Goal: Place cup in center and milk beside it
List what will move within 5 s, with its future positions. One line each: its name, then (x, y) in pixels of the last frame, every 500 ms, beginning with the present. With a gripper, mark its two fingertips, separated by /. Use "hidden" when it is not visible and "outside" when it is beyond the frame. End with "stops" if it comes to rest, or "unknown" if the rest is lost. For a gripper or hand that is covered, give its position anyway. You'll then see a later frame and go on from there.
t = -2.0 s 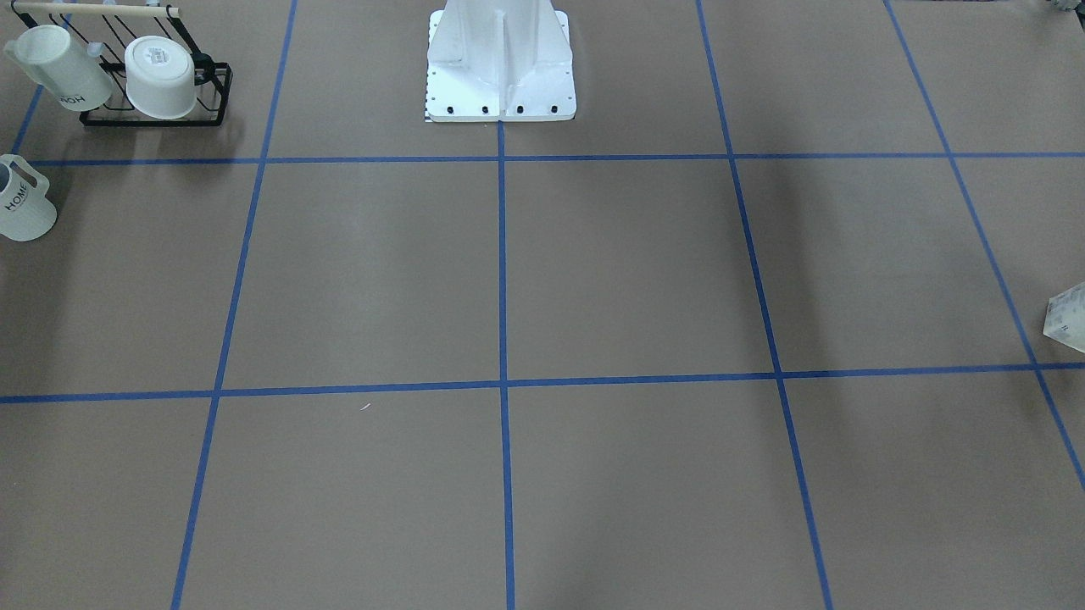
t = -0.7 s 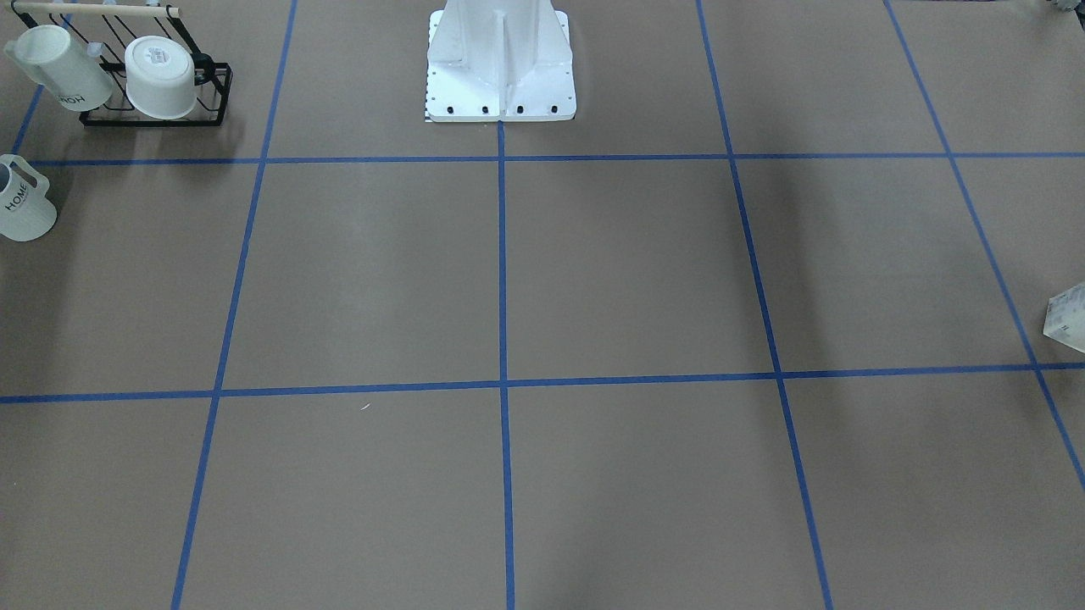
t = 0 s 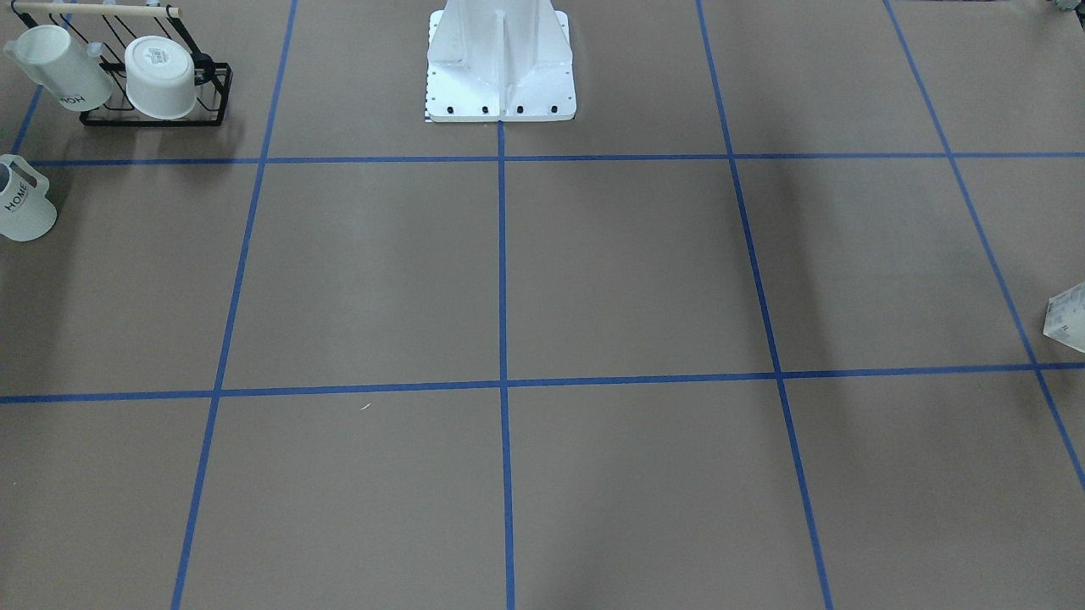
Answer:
white HOME mug: (20, 200) (20, 200) (20, 200) (20, 200) (20, 200) (20, 200) (21, 200) (25, 201) (28, 201) (52, 227) (142, 309)
robot's right gripper: outside outside outside outside outside outside outside outside outside outside (116, 312)/(113, 313)

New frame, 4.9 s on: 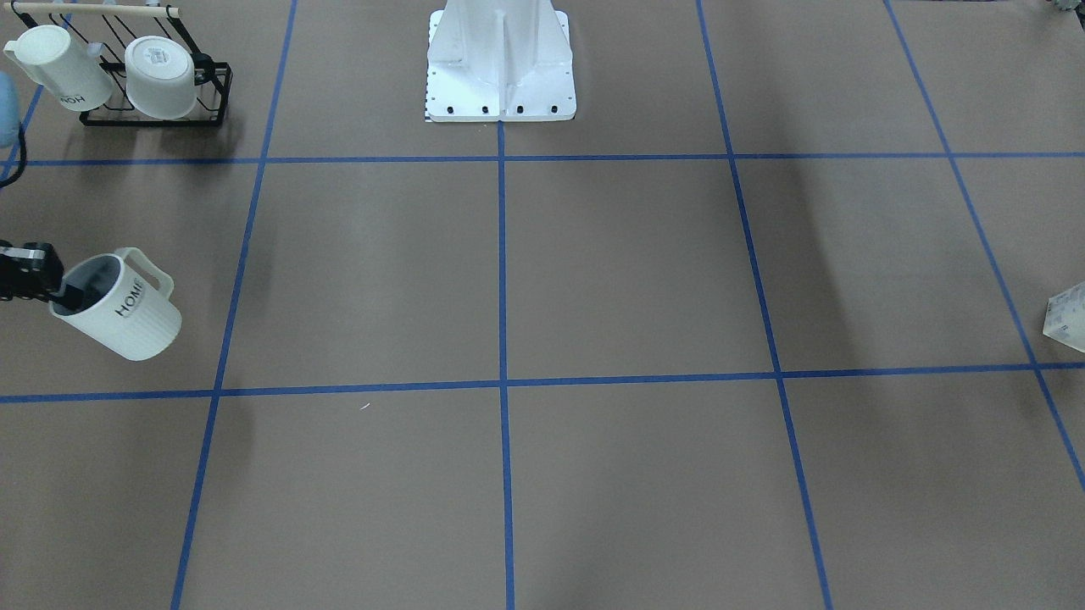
white HOME mug: (119, 305) (247, 329) (376, 352) (470, 369) stops
robot's right gripper: (78, 302)/(75, 302) (301, 326)/(298, 326) (418, 355)/(415, 354) (448, 344)/(446, 343) (467, 339)/(449, 334) (470, 353)/(408, 337) (386, 353)/(322, 339) (282, 362)/(216, 350) (178, 355)/(100, 349) (140, 349)/(58, 348) (144, 348)/(61, 346)

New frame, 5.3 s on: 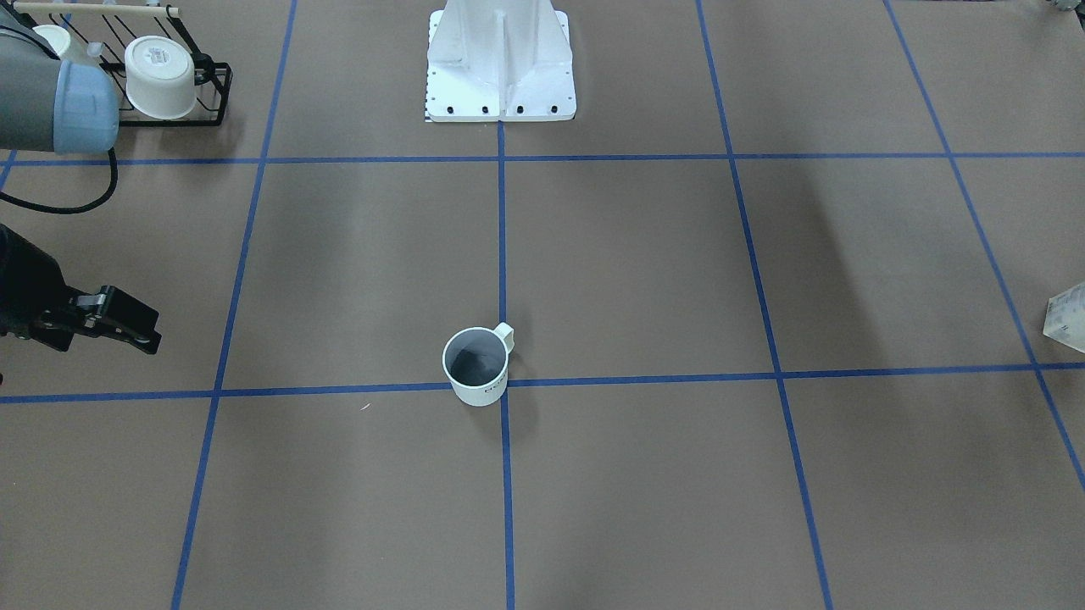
blue and white milk carton: (1073, 317) (1073, 317) (1074, 319) (1054, 322) (978, 327) (902, 333) (807, 336) (694, 337) (582, 339) (556, 337) (550, 334)
robot's left gripper: outside outside outside outside outside (1045, 310)/(1006, 302) (797, 314)/(761, 313) (638, 300)/(602, 302) (594, 320)/(558, 324) (585, 320)/(550, 324) (575, 316)/(541, 320)
robot's right gripper: (154, 344)/(72, 344) (161, 343)/(79, 342) (163, 342)/(81, 341) (153, 329)/(71, 329) (106, 296)/(27, 295) (11, 272)/outside outside stops

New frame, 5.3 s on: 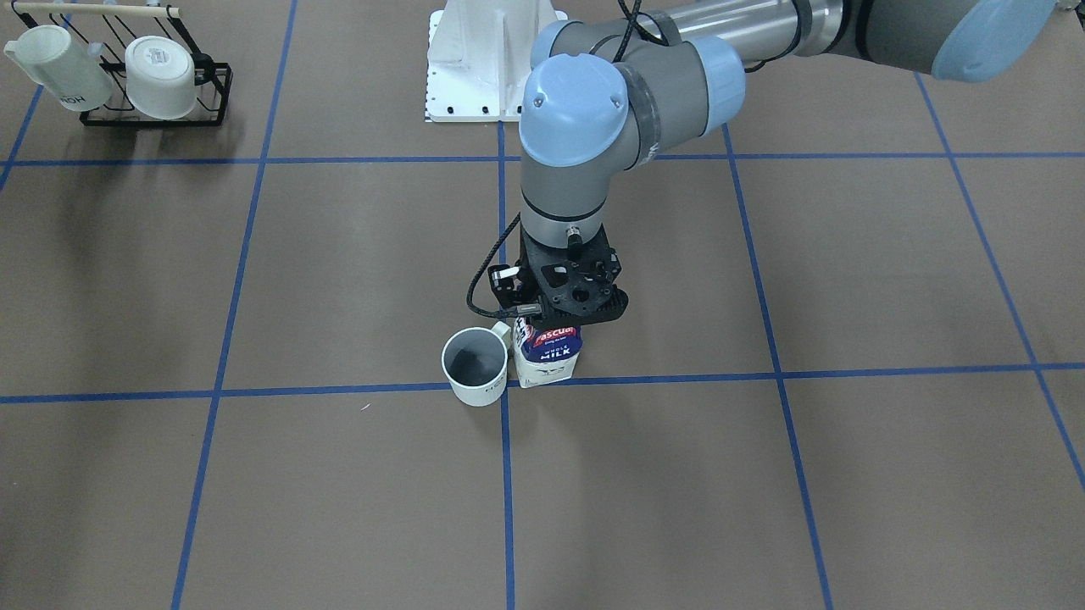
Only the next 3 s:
robot's left gripper: (570, 315)/(531, 321) (599, 303)/(526, 312) (753, 268)/(676, 270) (974, 267)/(897, 263) outside/(1074, 254) outside outside

